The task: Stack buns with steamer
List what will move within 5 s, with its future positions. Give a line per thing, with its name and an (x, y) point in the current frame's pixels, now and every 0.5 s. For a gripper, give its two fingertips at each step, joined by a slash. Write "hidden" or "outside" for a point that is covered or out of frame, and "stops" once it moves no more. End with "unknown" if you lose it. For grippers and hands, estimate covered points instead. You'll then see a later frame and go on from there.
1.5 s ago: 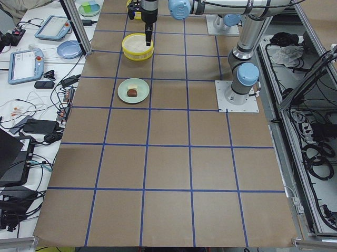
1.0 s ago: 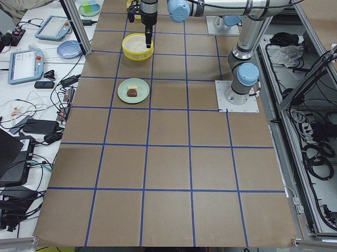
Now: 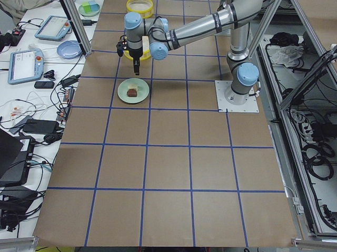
white bun: (133, 88) (133, 88) (133, 88) (131, 83) (127, 72) (128, 61) (133, 53) (138, 46) (135, 47) (133, 47) hidden
yellow steamer tier: (140, 8) (140, 8) (140, 8) (140, 8) (140, 8) (140, 7) (140, 5) (140, 3) (137, 5) (134, 9) (135, 19)
robot's left gripper: (138, 75)/(138, 64) (138, 84)/(138, 75) (137, 89)/(137, 82) (135, 87)/(135, 86) (131, 79)/(131, 78) (132, 57)/(132, 56) (138, 45)/(138, 45) (143, 48)/(142, 47) (141, 49)/(141, 41) (134, 56)/(133, 46) (130, 74)/(131, 63)
robot's right gripper: outside outside outside outside (143, 3)/outside (144, 2)/(144, 0) (144, 1)/(144, 1) outside outside (137, 2)/(137, 2) (138, 17)/(138, 17)

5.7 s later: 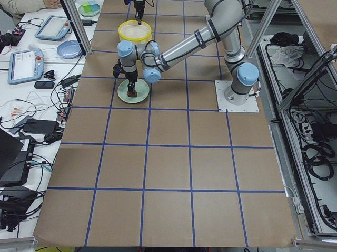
brown bun: (132, 93) (132, 93) (129, 91) (127, 88) (126, 78) (125, 66) (124, 56) (125, 52) (127, 49) (130, 45) (133, 42)
yellow steamer tier: (135, 33) (137, 37) stops
robot's left gripper: (134, 94)/(136, 83) (135, 98)/(138, 88) (135, 95)/(136, 93) (131, 91)/(131, 90) (127, 80)/(127, 79) (127, 66)/(127, 65) (129, 60)/(129, 59) (130, 56)/(130, 55) (131, 50)/(131, 49) (135, 42)/(135, 41) (137, 42)/(137, 40)
robot's right gripper: (140, 25)/(141, 25) (142, 29)/(142, 28) (142, 30)/(142, 29) (142, 31)/(142, 30) (142, 29)/(142, 29) (142, 30)/(142, 29) (142, 31)/(143, 30) (141, 30)/(143, 26) (144, 14)/(147, 7) outside outside

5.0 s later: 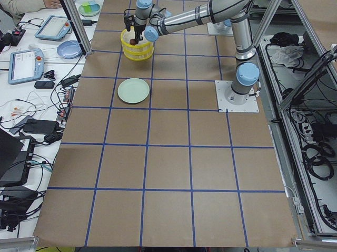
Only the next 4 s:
brown bun: (133, 42) (126, 39) stops
robot's left gripper: (137, 42)/(137, 40) (139, 44)/(136, 34) (135, 49)/(133, 38) (132, 61)/(131, 49) (144, 54)/(142, 43) (150, 47)/(148, 36) (153, 47)/(151, 36) stops

